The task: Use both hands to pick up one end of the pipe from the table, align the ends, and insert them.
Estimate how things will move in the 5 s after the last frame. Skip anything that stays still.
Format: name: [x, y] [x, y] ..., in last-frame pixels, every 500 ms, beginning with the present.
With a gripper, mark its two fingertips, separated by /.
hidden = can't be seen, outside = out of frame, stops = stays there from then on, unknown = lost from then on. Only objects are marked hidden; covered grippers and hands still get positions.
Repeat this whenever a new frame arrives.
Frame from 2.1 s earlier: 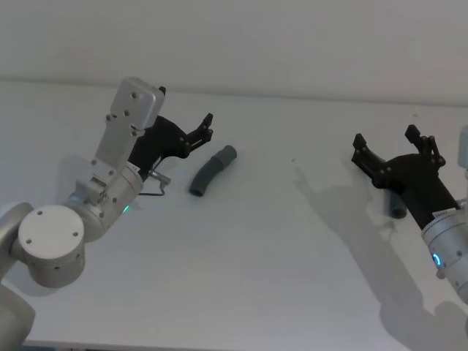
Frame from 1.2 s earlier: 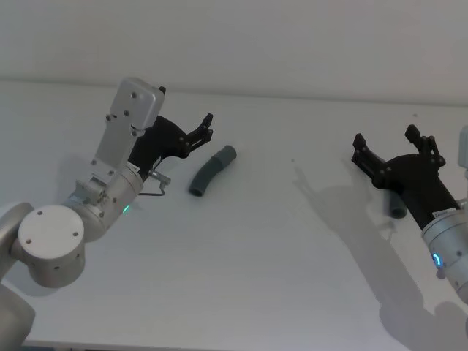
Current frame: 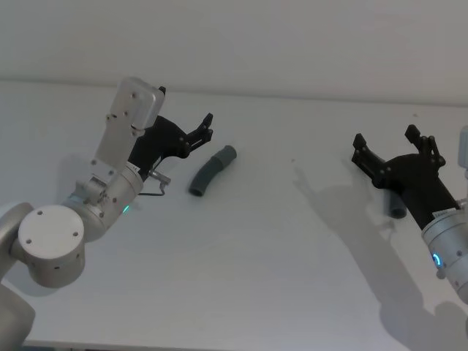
robot's left gripper: [165, 90]/[210, 117] [166, 91]/[210, 119] [165, 106]/[208, 134] [173, 122]/[213, 150] [188, 125]/[226, 152] [194, 131]/[230, 158] [195, 134]/[230, 160] [207, 135]/[241, 161] [214, 140]/[247, 165] [219, 148]/[252, 173] [220, 154]/[253, 178]

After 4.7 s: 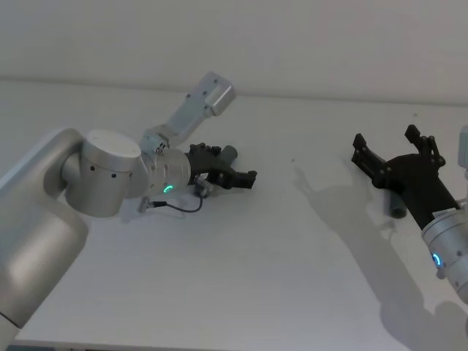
gray corrugated pipe with white connector: [216, 169] [222, 171] [223, 172] stops
robot's left gripper: [220, 151]/[253, 176] [222, 156]/[251, 178] [229, 162]/[244, 173] stops
robot's right gripper: [357, 136]/[409, 126] [357, 136]/[409, 126] [357, 136]/[409, 126] [358, 136]/[409, 126] [378, 134]/[430, 118] [396, 144]/[445, 126] [383, 154]/[428, 137] [371, 163]/[413, 149] [363, 174]/[404, 162] [358, 178]/[398, 168] [357, 178]/[392, 168]

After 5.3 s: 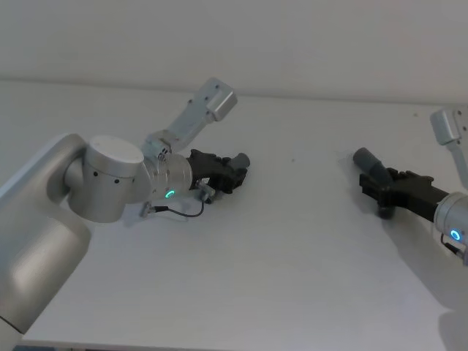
gray corrugated pipe with white connector: [226, 174] [226, 174] [226, 172] [230, 158] [236, 140] [240, 139] [239, 139] [240, 137] [243, 137] stops
gray corrugated pipe with open socket: [378, 180] [374, 183] [374, 180] [374, 163] [384, 131] [385, 123] [382, 132] [383, 153] [394, 180] [400, 198] [401, 200]
robot's left gripper: [230, 164]/[242, 173] [230, 164]/[242, 173] [230, 163]/[242, 172] [235, 147]/[246, 157] [247, 129]/[258, 140] [252, 130]/[259, 145] [254, 132]/[258, 149] [256, 131]/[257, 148] [260, 131]/[259, 150] stops
robot's right gripper: [361, 177]/[386, 170] [371, 175]/[378, 173] [371, 175]/[378, 173] [370, 156]/[377, 154] [382, 120]/[389, 118] [382, 113]/[388, 109] [376, 122]/[381, 118] [375, 146]/[378, 140] [386, 179]/[386, 172] [397, 195]/[395, 187] [395, 194]/[394, 186]

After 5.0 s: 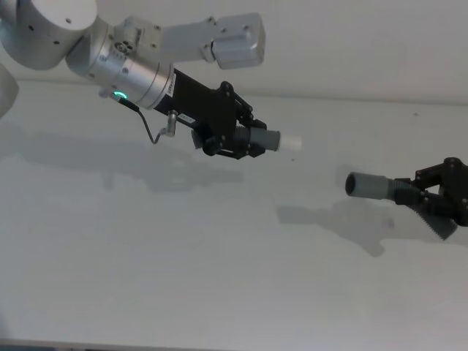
gray corrugated pipe with white connector: [246, 137] [252, 139] [254, 143] [256, 145] [258, 146] [259, 146] [260, 146] [262, 146] stops
gray corrugated pipe with open socket: [401, 200] [393, 202] [387, 198] [382, 192] [377, 185] [374, 179] [371, 172] [371, 171] stops
robot's left gripper: [263, 132]/[261, 151] [269, 134]/[266, 153] [271, 138]/[268, 157] [273, 142]/[270, 161] [275, 143]/[271, 161] [276, 143]/[272, 161] [277, 142]/[273, 161] [277, 141]/[274, 160] [280, 143]/[276, 161] stops
robot's right gripper: [395, 194]/[394, 186] [385, 197]/[384, 189] [378, 193]/[378, 186] [374, 187]/[373, 179] [367, 180]/[367, 173] [363, 174]/[362, 167] [362, 167]/[362, 160] [362, 165]/[361, 158] stops

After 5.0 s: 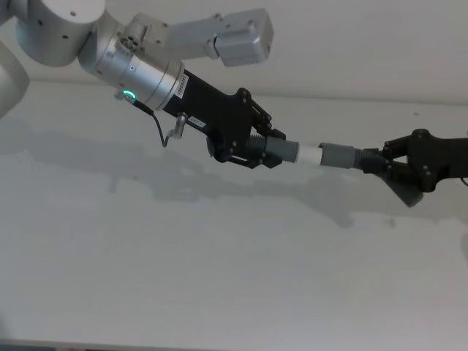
gray corrugated pipe with white connector: [265, 146] [265, 146] [260, 143] [255, 140] [256, 139] [257, 139] [257, 138] [257, 138] [257, 138] stops
robot's left gripper: [282, 143]/[278, 162] [282, 143]/[278, 162] [278, 140]/[275, 158] [272, 136]/[269, 154] [274, 137]/[271, 155] [274, 135]/[272, 154] [275, 135]/[273, 154] [275, 135]/[271, 154] [274, 134]/[271, 153] [276, 138]/[273, 157] [277, 138]/[274, 156]

